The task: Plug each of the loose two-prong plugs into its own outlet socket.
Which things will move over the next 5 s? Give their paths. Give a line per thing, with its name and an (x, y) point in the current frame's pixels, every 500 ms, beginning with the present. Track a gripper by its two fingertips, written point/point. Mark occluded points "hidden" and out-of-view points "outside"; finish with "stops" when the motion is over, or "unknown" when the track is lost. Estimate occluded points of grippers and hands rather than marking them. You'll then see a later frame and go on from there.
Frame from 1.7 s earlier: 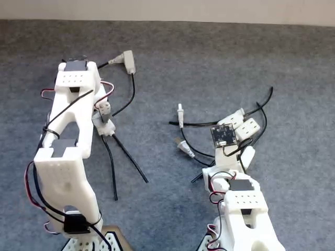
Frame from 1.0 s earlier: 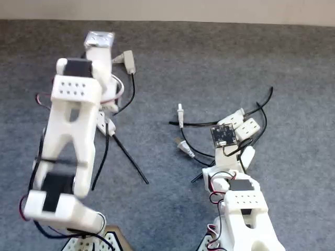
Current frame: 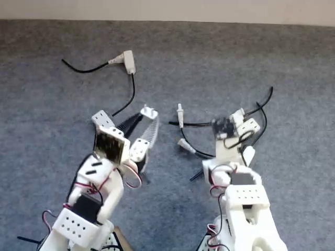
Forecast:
white two-prong plug with black cord: (148, 113) hidden hidden hidden (157, 116) (148, 113) (132, 100) hidden hidden hidden hidden
left gripper: (142, 113)/(158, 117) (144, 113)/(160, 117) (147, 113)/(162, 117) (149, 113)/(164, 117) (150, 113)/(164, 117) (141, 111)/(156, 113) (125, 99)/(140, 99) (107, 98)/(119, 94) (93, 112)/(102, 106) (86, 115)/(94, 108) (86, 115)/(94, 108)
right gripper: (226, 153)/(219, 153) (201, 143)/(194, 146) (177, 133)/(168, 140) (161, 122)/(152, 130) (183, 103)/(172, 107) (205, 107)/(194, 110) (217, 138)/(208, 140) (219, 158)/(211, 160) (219, 161)/(211, 163) stops

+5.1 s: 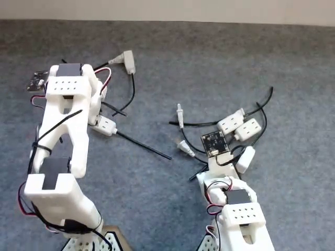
white outlet socket with black cord: (103, 125) (103, 125) (103, 125) (103, 125) (103, 125) (103, 125) (103, 127) (103, 131) (103, 134) (103, 131) (103, 113)
left gripper: (86, 115)/(94, 108) (87, 116)/(95, 109) (87, 118)/(95, 111) (88, 119)/(96, 112) (88, 120)/(96, 112) (89, 121)/(97, 113) (91, 123)/(99, 115) (92, 127)/(102, 120) (92, 128)/(109, 127) (92, 128)/(121, 132) (92, 103)/(109, 102)

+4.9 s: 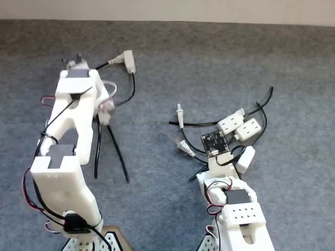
white outlet socket with black cord: (103, 113) hidden hidden hidden (87, 61) stops
joined white plug and socket: (125, 61) (125, 55) (125, 53) (126, 56) (127, 60) stops
left gripper: (93, 110)/(110, 109) (87, 76)/(104, 74) (79, 50)/(99, 45) (65, 36)/(94, 27) (52, 22)/(90, 9) (32, 72)/(75, 56) (57, 116)/(107, 112) (68, 122)/(116, 118) (80, 127)/(125, 123) (89, 132)/(131, 128) (89, 132)/(131, 128)
right gripper: (219, 161)/(211, 163) (219, 161)/(211, 163) (219, 161)/(211, 163) (218, 161)/(211, 163) (217, 162)/(210, 163) (221, 161)/(213, 162) (251, 146)/(227, 141) (244, 138)/(219, 127) (237, 129)/(211, 113) (232, 123)/(205, 102) (236, 127)/(210, 103)

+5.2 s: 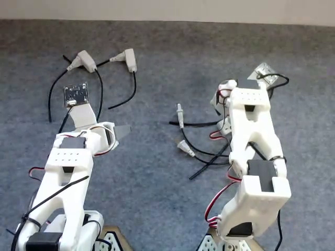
white outlet socket with black cord: (231, 122) (231, 123) (231, 124) (227, 119) hidden (136, 142) stops
left gripper: (89, 132)/(131, 128) (89, 132)/(131, 128) (89, 132)/(131, 128) (89, 132)/(131, 128) (82, 131)/(121, 121) (61, 131)/(93, 111) (51, 132)/(78, 107) stops
right gripper: (238, 128)/(211, 104) (237, 128)/(215, 109) (236, 129)/(219, 114) (232, 123)/(216, 111) (198, 107)/(180, 102) (158, 127)/(139, 129) (139, 132)/(118, 138) (155, 123)/(134, 128) (188, 118)/(169, 122) (187, 118)/(171, 121) (185, 118)/(174, 120)

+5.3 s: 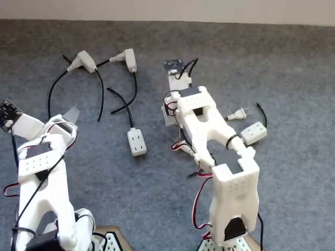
white two-prong plug with black cord: hidden hidden hidden hidden (164, 104) (183, 136) (191, 131) (192, 131) (193, 130) (195, 129) (196, 129)
left gripper: (51, 132)/(78, 108) (51, 132)/(78, 108) (53, 131)/(81, 107) (59, 128)/(88, 107) (69, 124)/(100, 105) (98, 110)/(129, 97) (132, 88)/(165, 82) (145, 100)/(178, 105) (154, 107)/(187, 119) (154, 104)/(190, 117) (154, 102)/(191, 115)
right gripper: (184, 118)/(176, 120) (187, 108)/(179, 110) (185, 101)/(177, 103) (175, 98)/(167, 103) (171, 103)/(163, 110) (186, 134)/(178, 141) (193, 129)/(185, 135) (192, 129)/(184, 135) (193, 129)/(185, 135) (196, 127)/(187, 133) (199, 125)/(189, 132)

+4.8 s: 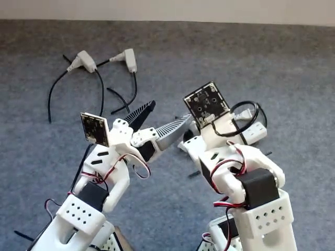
white two-prong plug with black cord: (196, 128) (197, 129) (194, 129) (191, 128) (187, 121) (188, 122) (191, 120) (193, 119) (192, 122) hidden hidden
left gripper: (154, 101)/(191, 115) (153, 102)/(191, 114) (142, 100)/(178, 104) (130, 97)/(165, 94) (145, 105)/(178, 107) (149, 109)/(183, 111) (150, 107)/(184, 111) (150, 107)/(184, 111) (124, 111)/(157, 108) (93, 113)/(126, 103) (93, 116)/(130, 110)
right gripper: (198, 125)/(188, 132) (200, 125)/(189, 132) (197, 125)/(187, 132) (194, 125)/(185, 131) (189, 118)/(180, 123) (191, 119)/(182, 124) (193, 116)/(184, 122) (195, 116)/(186, 121) (195, 121)/(186, 125) (195, 130)/(186, 133) (196, 139)/(187, 142)

